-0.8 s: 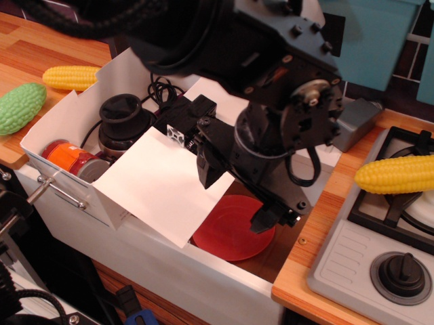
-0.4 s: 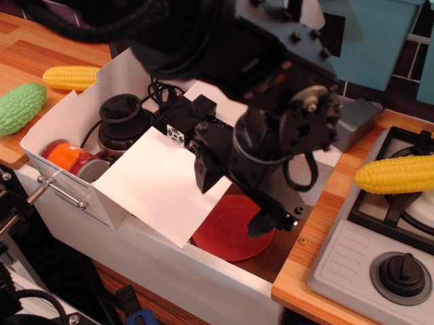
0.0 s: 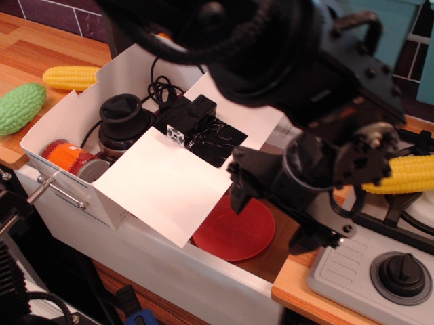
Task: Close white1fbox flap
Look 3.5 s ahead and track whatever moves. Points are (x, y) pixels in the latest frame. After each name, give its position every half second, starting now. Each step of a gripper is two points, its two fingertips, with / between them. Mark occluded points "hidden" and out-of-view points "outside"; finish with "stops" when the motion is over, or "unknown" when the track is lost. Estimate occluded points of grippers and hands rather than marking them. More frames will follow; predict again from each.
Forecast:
white cardboard box flap: (191, 154) (191, 154) (191, 154) (185, 140) (178, 126) (163, 110) (130, 95) (118, 88)
black robot gripper: (237, 214)/(291, 253) (243, 231)/(295, 266) (232, 232)/(279, 268) (215, 197)/(256, 241) (198, 162)/(234, 213) (173, 124)/(202, 182) (104, 99)/(126, 162) (68, 75)/(81, 133)

